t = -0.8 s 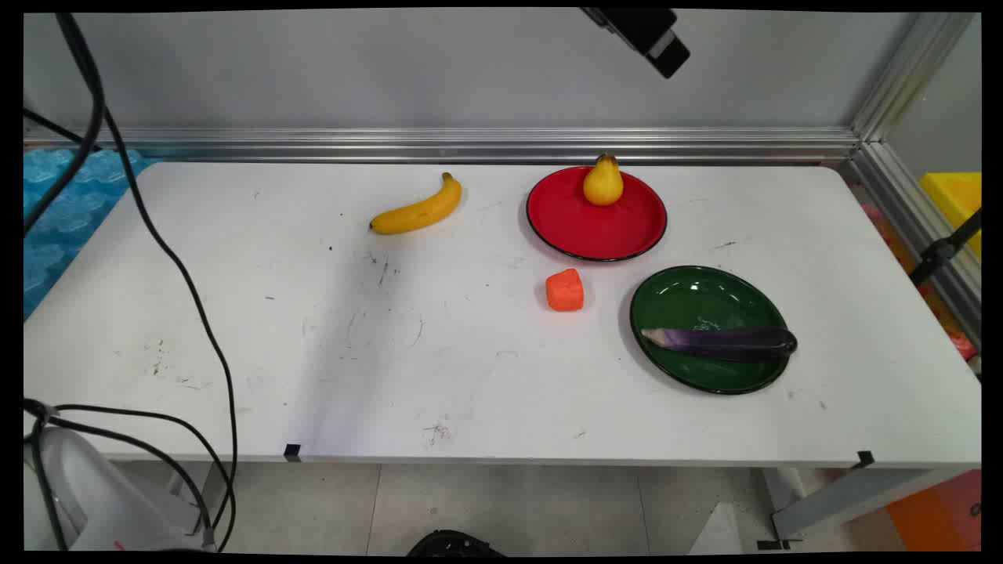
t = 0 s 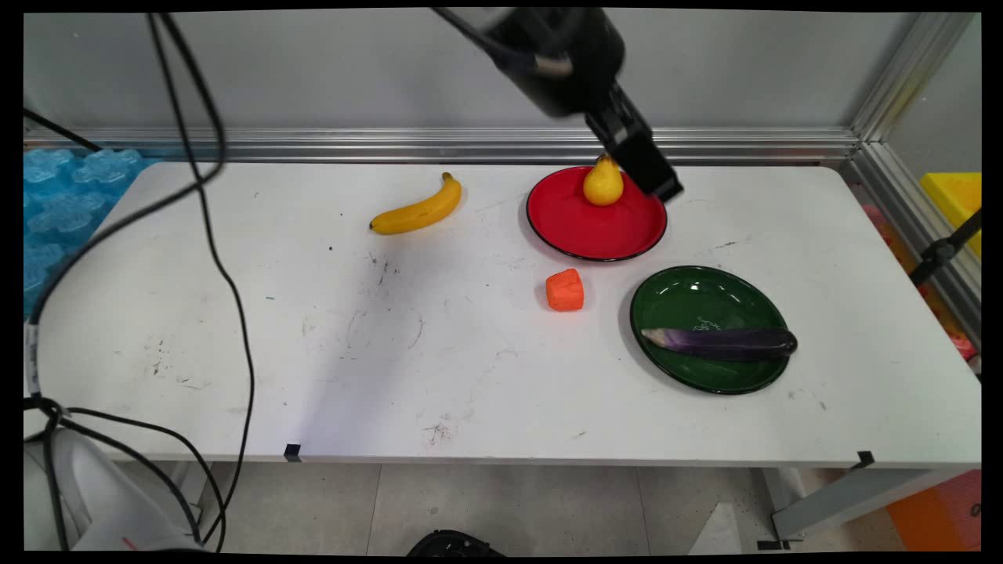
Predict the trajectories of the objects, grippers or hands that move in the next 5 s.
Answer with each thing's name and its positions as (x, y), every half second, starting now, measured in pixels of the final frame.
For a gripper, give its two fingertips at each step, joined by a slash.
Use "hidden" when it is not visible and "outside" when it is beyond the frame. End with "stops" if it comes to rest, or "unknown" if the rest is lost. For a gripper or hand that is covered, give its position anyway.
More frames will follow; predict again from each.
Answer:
purple eggplant: (721, 342) (721, 342) (721, 342) (721, 342) (721, 342) (721, 342) (721, 342) (721, 339) (721, 319) (689, 298) (626, 288)
black robot gripper: (672, 196)/(660, 166) (696, 276)/(682, 240) (716, 339)/(702, 298) (728, 371)/(714, 326) (734, 378)/(719, 326) (739, 384)/(725, 326) (739, 369)/(730, 331) (735, 359)/(729, 328) (738, 340)/(730, 308) (702, 319)/(696, 287) (634, 307)/(630, 277)

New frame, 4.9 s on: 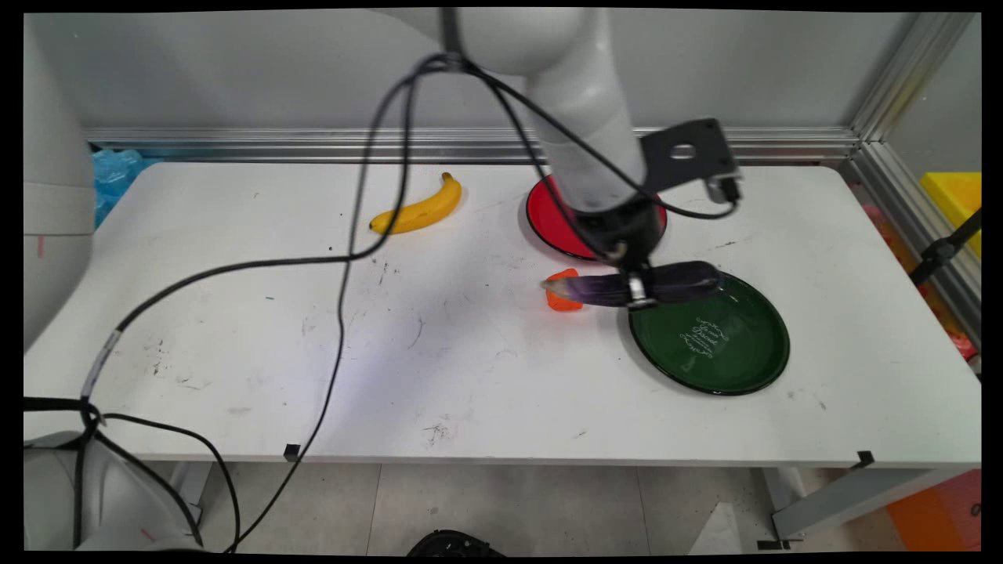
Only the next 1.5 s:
purple eggplant: (635, 287) (573, 300) (548, 323) (547, 345)
black robot gripper: (643, 306)/(638, 276) (580, 320)/(578, 287) (550, 343)/(550, 310) (547, 364)/(547, 331)

